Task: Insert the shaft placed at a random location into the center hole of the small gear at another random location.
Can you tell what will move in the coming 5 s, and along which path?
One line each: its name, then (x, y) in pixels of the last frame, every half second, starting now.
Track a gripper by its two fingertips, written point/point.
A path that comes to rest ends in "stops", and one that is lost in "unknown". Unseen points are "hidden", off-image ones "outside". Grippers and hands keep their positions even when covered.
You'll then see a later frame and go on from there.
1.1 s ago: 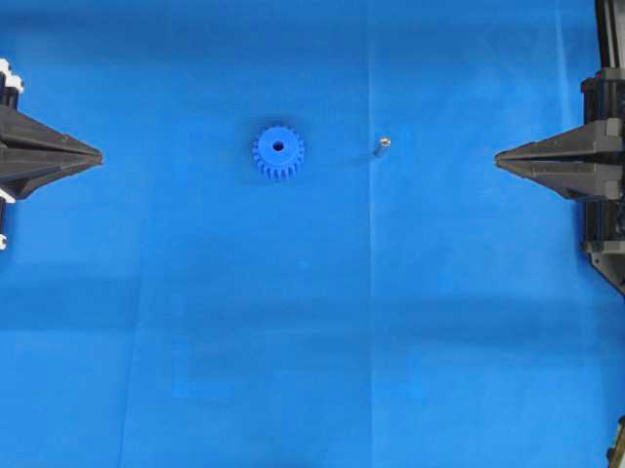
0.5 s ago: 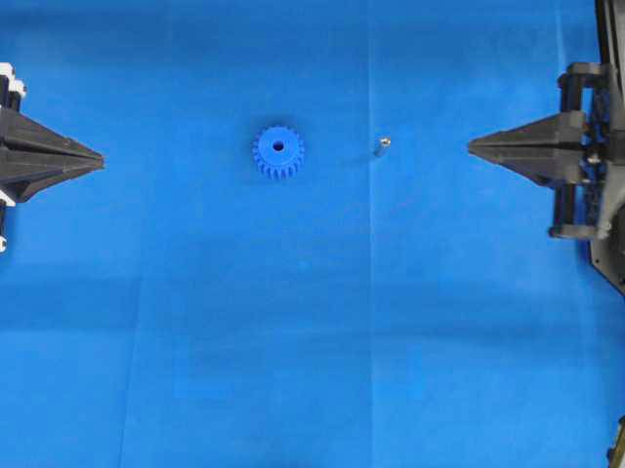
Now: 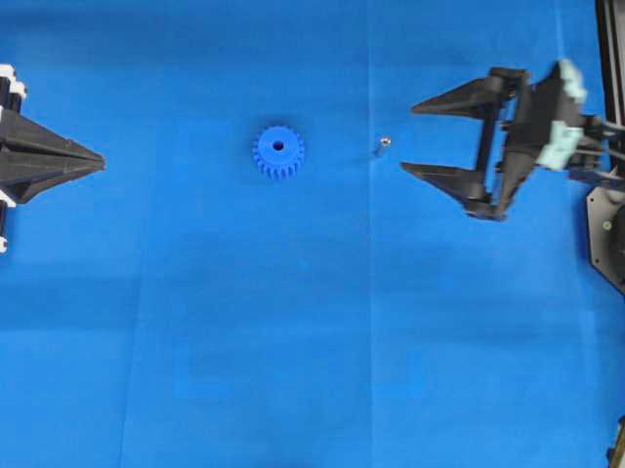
small metal shaft: (382, 146) (382, 146) (382, 143) (382, 139) (383, 136) (365, 135) (298, 138) (275, 138) (273, 137) (275, 132) (276, 132)
robot's right gripper: (404, 159)/(418, 105) (377, 162)/(395, 114) (378, 149)/(391, 122) (384, 137)/(386, 132) (385, 129)/(387, 123) (377, 128)/(379, 123) (291, 132)/(293, 127) (266, 129)/(267, 123) (269, 130)/(271, 125) (268, 127)/(270, 121) (273, 111)/(275, 105)

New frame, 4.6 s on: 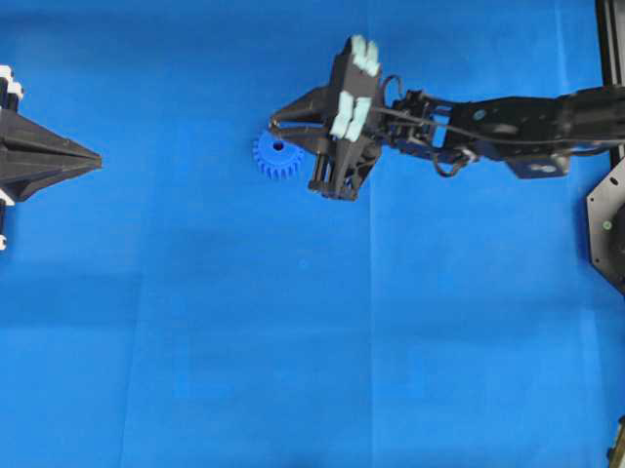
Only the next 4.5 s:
small metal shaft: (275, 131) (276, 132) (276, 134) (276, 130) (277, 134) (277, 137) (278, 141) (278, 146) stops
robot's right gripper: (269, 121)/(271, 115) (273, 114)/(275, 108) (271, 126)/(273, 121) (269, 115)/(272, 110) (271, 109)/(273, 104) (272, 131)/(274, 125) (272, 133)/(274, 128) (273, 139)/(275, 134) (270, 141)/(276, 129) (261, 147)/(280, 102)

